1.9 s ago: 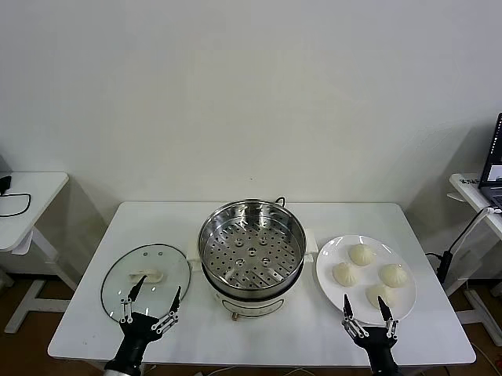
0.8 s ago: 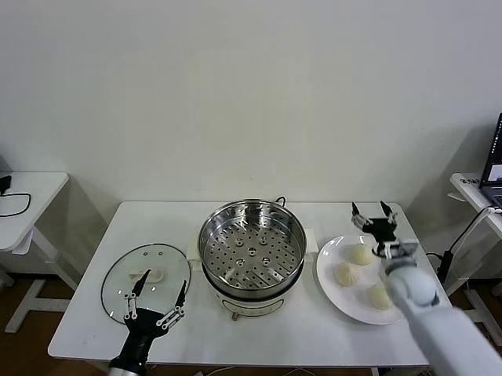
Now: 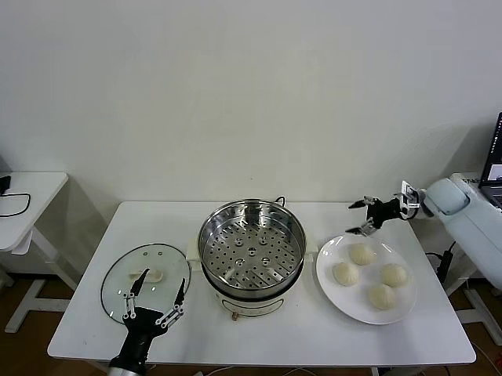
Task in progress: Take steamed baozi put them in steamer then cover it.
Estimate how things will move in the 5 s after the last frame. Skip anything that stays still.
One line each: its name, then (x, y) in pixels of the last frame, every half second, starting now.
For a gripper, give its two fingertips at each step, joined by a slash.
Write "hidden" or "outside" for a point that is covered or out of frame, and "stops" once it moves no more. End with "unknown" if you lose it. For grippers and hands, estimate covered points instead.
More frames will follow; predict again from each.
white baozi: (362, 254) (362, 254) (362, 254) (361, 253) (356, 242) (327, 207) (285, 213) (255, 220) (247, 227) stops
robot's right gripper: (355, 216)/(355, 241) (361, 232)/(368, 256) (360, 238)/(369, 262) (358, 243)/(365, 263) (352, 227)/(361, 245) (298, 185)/(315, 200) (256, 208)/(278, 215) (241, 224)/(263, 228) (234, 227)/(262, 231) (255, 206)/(284, 217) (323, 205)/(341, 230)

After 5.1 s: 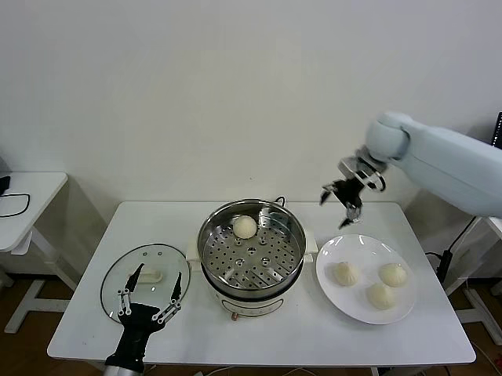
white baozi: (345, 273) (345, 273) (345, 273) (345, 273) (346, 271) (330, 227) (291, 225) (247, 235) (228, 247) (225, 252) (225, 252)
robot's right gripper: (331, 214)/(347, 239) (344, 243)/(354, 269) (343, 256)/(352, 281) (342, 262)/(351, 285) (345, 258)/(352, 277) (321, 211)/(331, 231) (268, 213)/(279, 233) (237, 228)/(246, 248) (224, 241)/(233, 261) (219, 243)/(231, 269) (236, 226)/(250, 254)

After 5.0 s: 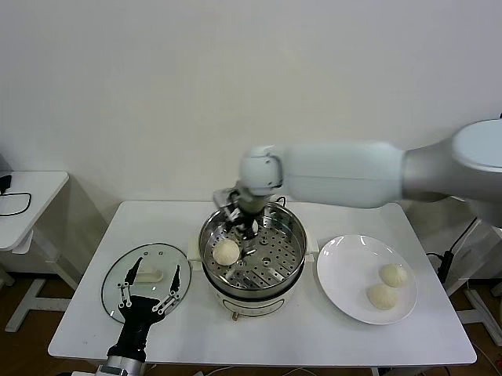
white baozi: (381, 296) (381, 296) (381, 296) (381, 295) (379, 291) (377, 286) (332, 221) (277, 223) (267, 246) (258, 269) (254, 269)
robot's right gripper: (236, 226)/(250, 254) (321, 213)/(337, 240) (365, 254)/(382, 280) (374, 276)/(392, 303) (373, 283)/(389, 308) (367, 272)/(380, 292) (313, 210)/(332, 228) (261, 226)/(287, 234) (249, 259)/(276, 258) (245, 275)/(271, 271) (241, 268)/(274, 264)

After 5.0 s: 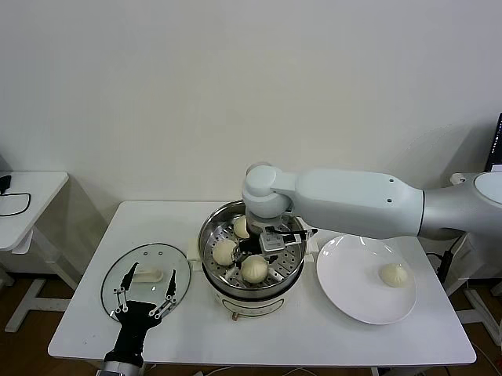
white baozi: (393, 275) (393, 275) (393, 275) (393, 275) (393, 275) (395, 275) (379, 243) (337, 233) (290, 227) (277, 235) (277, 241)
robot's left gripper: (136, 266)/(176, 273) (137, 264)/(176, 272) (137, 263)/(176, 270) (136, 263)/(175, 271) (134, 259)/(173, 267) (133, 257)/(173, 264) (134, 251)/(174, 260) stops
robot's right gripper: (241, 268)/(274, 264) (278, 211)/(307, 228) (365, 211)/(380, 237) (392, 248)/(404, 274) (389, 259)/(400, 285) (391, 265)/(400, 284) (375, 235)/(385, 254) (311, 201)/(323, 221) (276, 216)/(289, 235) (271, 229)/(284, 247) (270, 233)/(285, 253)

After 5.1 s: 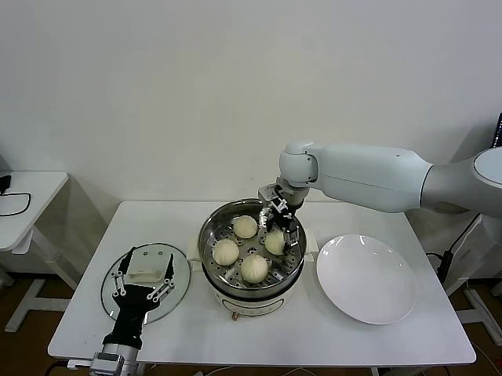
glass lid with white handle: (146, 284) (146, 284) (146, 284) (146, 284) (146, 284) (146, 284) (146, 284) (146, 284) (146, 284) (140, 276) (130, 263)
robot's left gripper: (134, 250)/(173, 257) (131, 248)/(171, 256) (131, 246)/(171, 255) (128, 242)/(168, 251) (123, 246)/(157, 258) (135, 266)/(150, 282) (134, 270)/(144, 286) (135, 259)/(144, 275) (139, 253)/(147, 269) (142, 255)/(148, 267) (144, 261)/(146, 264)
robot's right gripper: (270, 231)/(285, 253) (265, 224)/(282, 249) (255, 156)/(251, 188) (320, 134)/(291, 152) (377, 182)/(344, 186) (391, 226)/(358, 226) (386, 241)/(355, 241) (385, 246)/(354, 246) (387, 247)/(355, 246) (389, 245)/(357, 245) (390, 243)/(358, 243)

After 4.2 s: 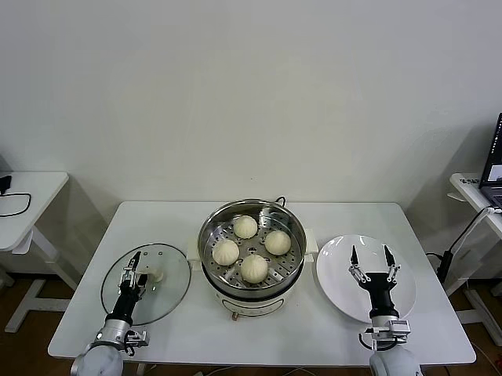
glass lid with white handle: (146, 284) (136, 271) (126, 258) (129, 244) (184, 222) (225, 228) (249, 236) (250, 239) (252, 242) stops
robot's left gripper: (140, 253)/(148, 269) (143, 257)/(147, 265) (140, 259)/(141, 261) (114, 217)/(116, 219) (166, 187)/(169, 190) (231, 199)/(232, 203) (250, 207)/(250, 210) (253, 212)/(254, 215) (255, 215)/(256, 218) (256, 216)/(256, 219) (255, 215)/(255, 223)

